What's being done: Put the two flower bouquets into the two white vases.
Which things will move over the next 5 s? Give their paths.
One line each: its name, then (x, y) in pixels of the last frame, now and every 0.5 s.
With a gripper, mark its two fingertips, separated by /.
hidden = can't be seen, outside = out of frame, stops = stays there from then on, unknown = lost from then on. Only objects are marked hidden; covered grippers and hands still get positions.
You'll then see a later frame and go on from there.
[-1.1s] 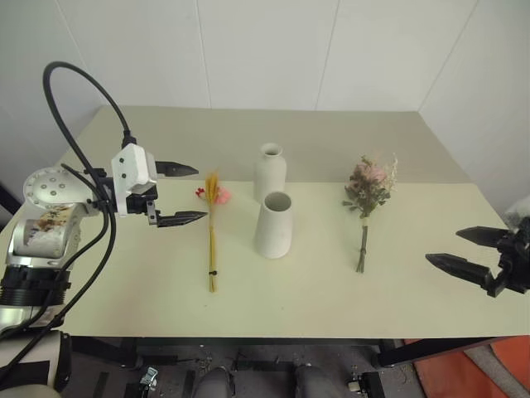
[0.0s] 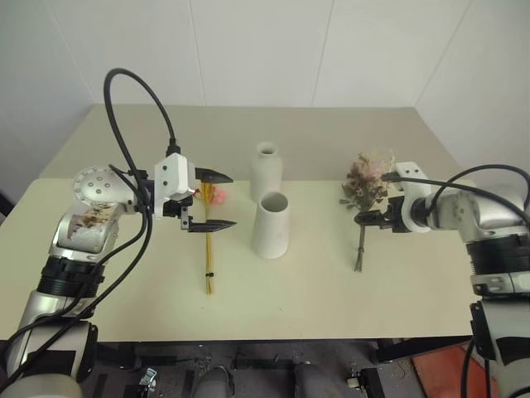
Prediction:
pink rose bouquet: (366, 198) (353, 156) (337, 103) (322, 33) (307, 38) (298, 44) (299, 46) (290, 46) (283, 48) (276, 51) (262, 63)
yellow wheat bouquet: (210, 224) (206, 225) (202, 226) (204, 225) (202, 226) (201, 226) (198, 227) stops
left gripper: (234, 181)/(237, 223) (232, 185)/(235, 226) (229, 190)/(233, 231) (226, 189)/(231, 230) (222, 192)/(227, 233) (216, 192)/(223, 234) (213, 192)/(220, 234) (212, 193)/(219, 235) (209, 193)/(217, 236) stops
right gripper: (381, 177)/(354, 219) (359, 163)/(343, 190) (336, 143)/(329, 153) (307, 58)/(302, 61) (289, 57)/(284, 60) (281, 72)/(276, 74) (282, 75)/(277, 78) (274, 76)/(269, 79) (269, 80)/(264, 82) (265, 84)/(259, 86) (253, 92)/(247, 94)

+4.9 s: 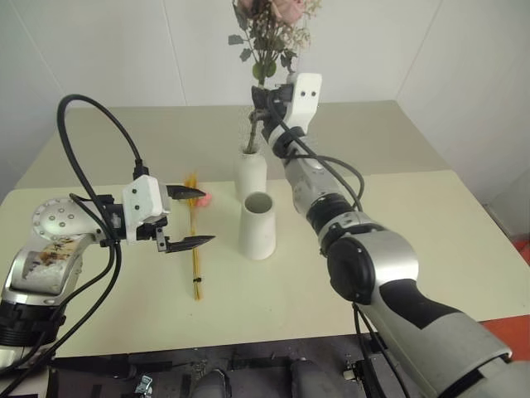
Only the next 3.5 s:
pink rose bouquet: (267, 54) (243, 98) (251, 99) (254, 99) stops
yellow wheat bouquet: (195, 228) (196, 227) (204, 225) (208, 220) (211, 215) (216, 174) (251, 76) (293, 70)
left gripper: (206, 194)/(215, 236) (209, 188)/(218, 231) (190, 206)/(220, 215) (196, 210)/(216, 217) (201, 215)/(213, 219) (210, 186)/(216, 189) (257, 92)/(262, 96) (290, 115)/(294, 119)
right gripper: (258, 87)/(252, 89) (235, 109)/(229, 115) (320, 133)/(296, 160) (344, 151)/(322, 181) (368, 170)/(347, 201) (403, 190)/(383, 224) (436, 206)/(414, 242) (458, 210)/(429, 248)

